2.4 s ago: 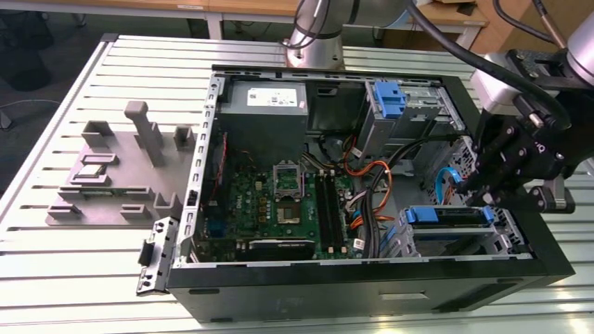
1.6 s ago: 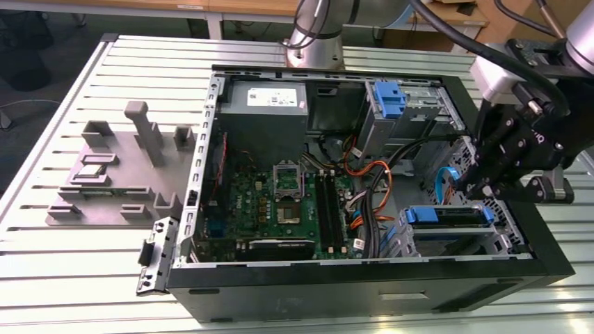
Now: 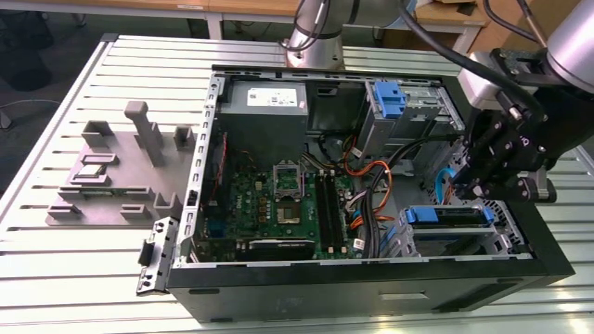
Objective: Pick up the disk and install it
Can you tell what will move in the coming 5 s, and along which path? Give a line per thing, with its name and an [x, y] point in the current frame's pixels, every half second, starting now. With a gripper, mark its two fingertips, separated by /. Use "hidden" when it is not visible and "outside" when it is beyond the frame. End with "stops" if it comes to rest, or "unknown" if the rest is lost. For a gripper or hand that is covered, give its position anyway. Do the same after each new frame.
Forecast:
gripper: [461, 182]/[466, 196] [460, 184]/[465, 197] [460, 185]/[464, 196] [461, 188]/[463, 193] [461, 189]/[463, 193] [464, 193]/[465, 197] [461, 196]/[463, 200] [459, 198]/[461, 202] stops

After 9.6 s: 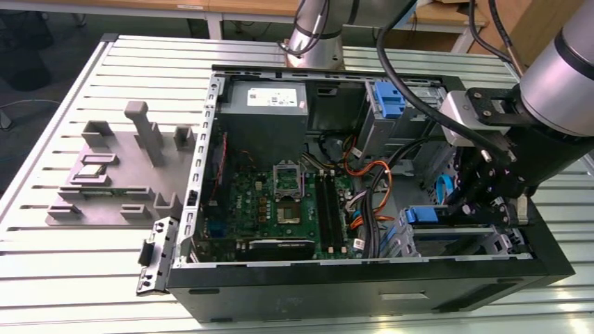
gripper: [455, 203]/[458, 213] [457, 200]/[460, 210] [461, 196]/[465, 205] [464, 193]/[468, 202] [468, 192]/[472, 202] [471, 192]/[475, 202] [473, 191]/[477, 201] [473, 190]/[477, 200] [474, 189]/[478, 199] stops

